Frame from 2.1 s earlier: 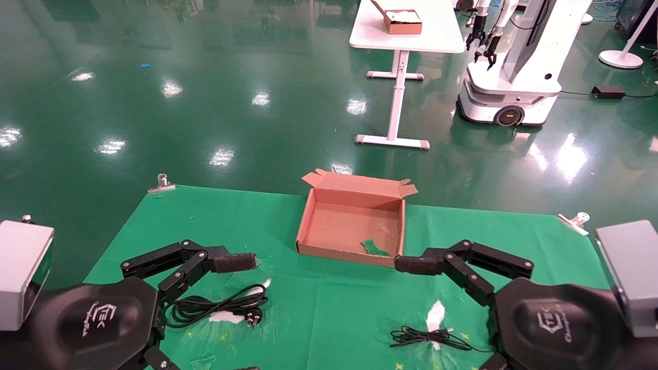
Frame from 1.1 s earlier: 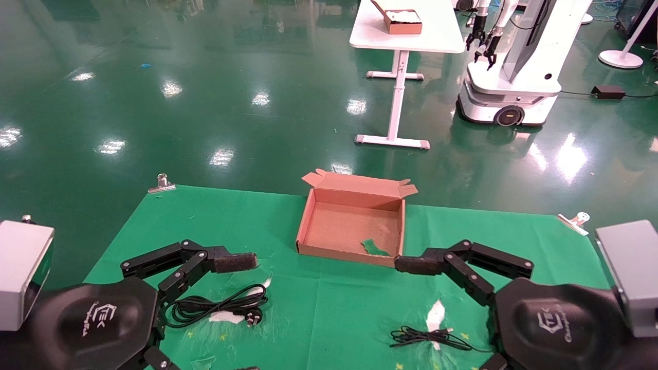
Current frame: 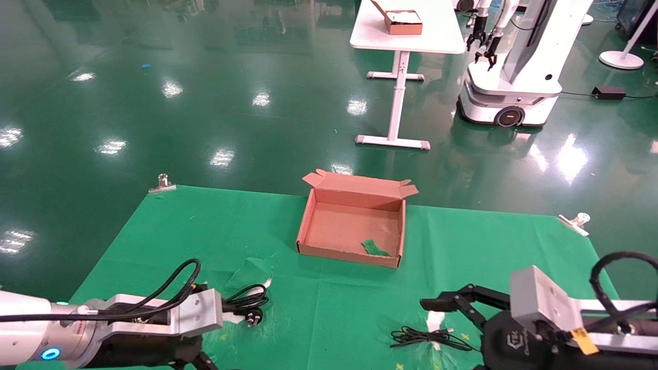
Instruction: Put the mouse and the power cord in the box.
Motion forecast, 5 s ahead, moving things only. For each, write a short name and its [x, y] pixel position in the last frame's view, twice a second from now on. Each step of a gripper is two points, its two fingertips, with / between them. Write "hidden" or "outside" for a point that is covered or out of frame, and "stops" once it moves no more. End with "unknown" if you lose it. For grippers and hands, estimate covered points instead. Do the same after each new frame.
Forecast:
coiled black power cord: [216, 307] [216, 307] [216, 307] [216, 307] [216, 307] [216, 307] [216, 307] [216, 307] [216, 302] [214, 295] [228, 266]
black wired mouse: [513, 337] [513, 337] [513, 337] [513, 337] [513, 337] [513, 337] [513, 337] [513, 337] [513, 337] [513, 337] [503, 317]
robot's left gripper: [235, 365]/[233, 316] [229, 331]/[224, 291] [224, 318]/[217, 281] [223, 313]/[216, 276] [224, 313]/[217, 276] [224, 313]/[217, 276] [224, 312]/[217, 276] [224, 312]/[217, 277] [224, 308]/[219, 281] [224, 300]/[221, 288] [223, 297]/[222, 292]
robot's right gripper: [414, 368]/[424, 306] outside/[421, 308] outside/[414, 312] outside/[423, 334] outside/[443, 330] [429, 348]/[427, 305] [423, 346]/[421, 305] [424, 347]/[421, 307] [422, 343]/[420, 311] [419, 336]/[418, 320] [418, 330]/[418, 325]

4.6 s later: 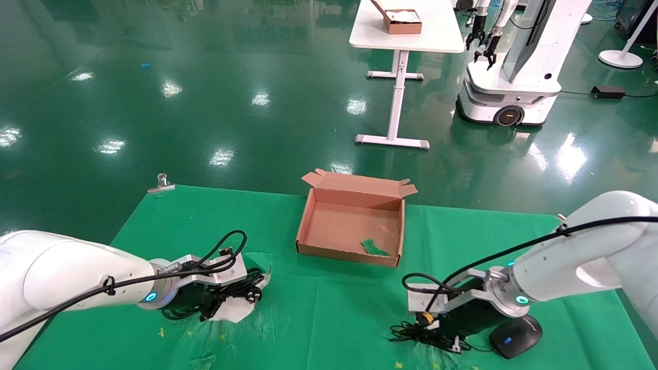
coiled black power cord: [214, 294] [231, 259] [249, 225] [272, 197] [314, 198] [359, 201] [360, 201] [351, 235] stops
black wired mouse: [513, 337] [500, 313] [487, 288] [476, 268] [472, 266] [485, 222] [475, 248] [452, 236] [422, 237] [383, 229] [365, 223]
robot's left gripper: [224, 299]/[222, 290] [224, 296]/[223, 291] [237, 260]/[236, 255] [278, 201]/[276, 196] [325, 204]/[324, 198] [357, 201]/[356, 196] [362, 198]/[361, 191] [303, 163]/[295, 147] [249, 154]/[228, 130] [249, 158]/[224, 128] [248, 159]/[222, 129]
robot's right gripper: [419, 334]/[418, 321] [418, 330]/[418, 326] [428, 282]/[428, 279] [451, 216]/[451, 213] [450, 203]/[450, 200] [470, 178]/[470, 174] [462, 177]/[462, 174] [436, 175]/[436, 172] [359, 162]/[358, 159] [330, 186]/[330, 183] [344, 206]/[344, 203]

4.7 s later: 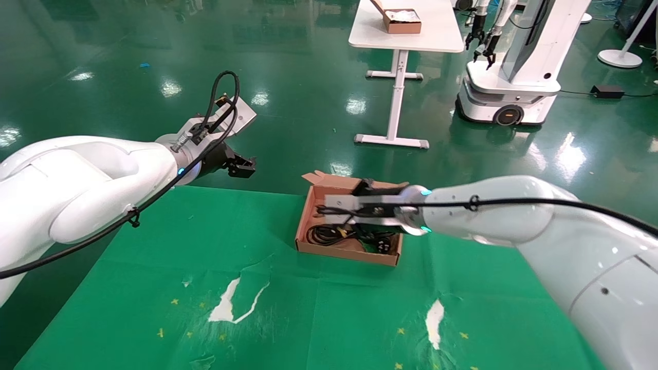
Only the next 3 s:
robot's left gripper: [249, 158]/[223, 128] [248, 159]/[222, 129] [248, 159]/[223, 129] [248, 160]/[223, 130] [249, 208]/[223, 182] [267, 272]/[243, 246] [286, 309]/[267, 274]
robot's right gripper: [338, 200]/[338, 198] [343, 206]/[343, 201] [338, 226]/[340, 208] [331, 252]/[343, 219] [340, 265]/[358, 222] [369, 297]/[384, 235] [401, 353]/[406, 265]

